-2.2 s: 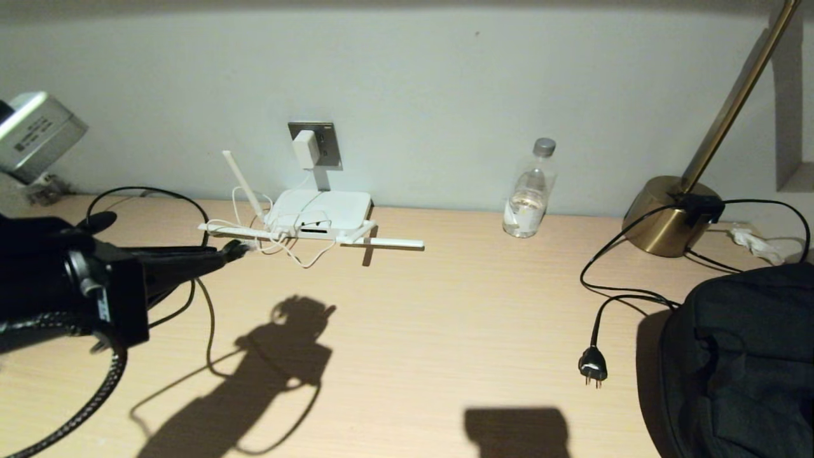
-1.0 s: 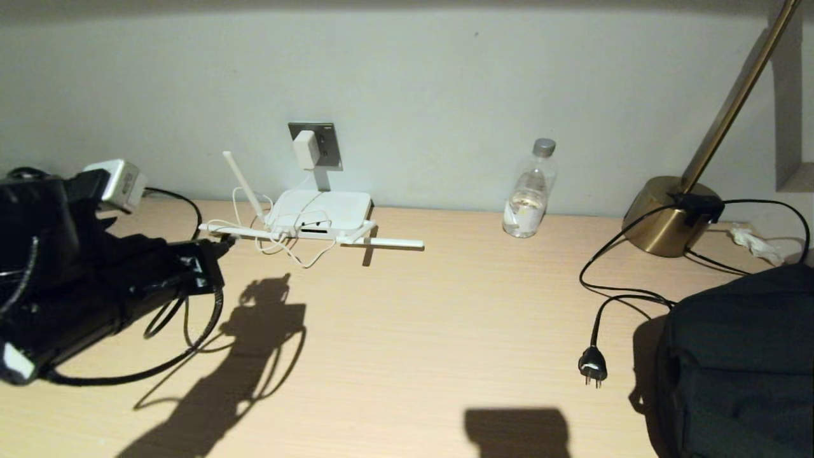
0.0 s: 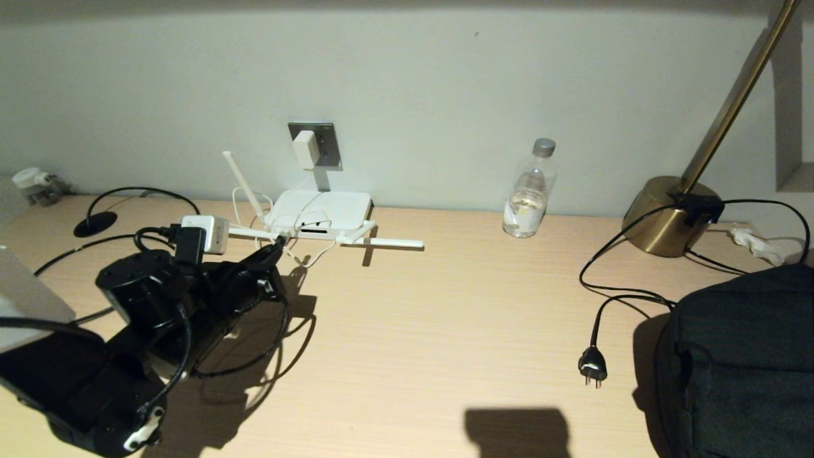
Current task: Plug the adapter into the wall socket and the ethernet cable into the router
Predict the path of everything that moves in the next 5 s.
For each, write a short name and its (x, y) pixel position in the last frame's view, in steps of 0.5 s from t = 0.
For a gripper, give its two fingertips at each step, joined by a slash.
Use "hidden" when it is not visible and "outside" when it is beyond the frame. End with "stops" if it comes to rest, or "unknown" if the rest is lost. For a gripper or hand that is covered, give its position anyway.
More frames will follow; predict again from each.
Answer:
black ethernet cable: (144, 257) (151, 257) (155, 255) (157, 254) stops
robot's left gripper: (280, 247)/(282, 247) (293, 257)/(296, 258) (305, 242)/(307, 242) (309, 239)/(312, 239) (314, 236)/(316, 237) (316, 240)/(318, 240) (318, 238)/(321, 238) (320, 236)/(322, 236) (321, 235)/(324, 235) stops

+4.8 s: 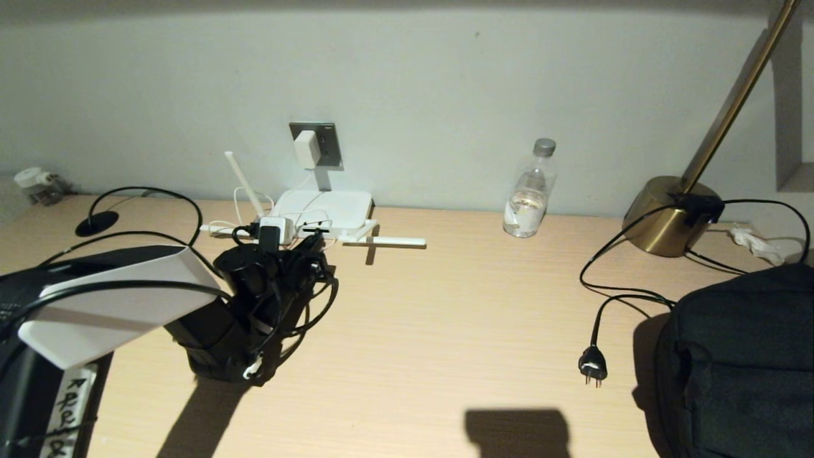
robot's left gripper: (325, 234)/(327, 234) (328, 234)/(330, 234) (323, 233)/(337, 235) (309, 229)/(346, 234) (280, 214)/(332, 219) (229, 198)/(271, 200) (158, 230)/(161, 230) (61, 290)/(65, 290) (32, 443)/(36, 443) outside outside

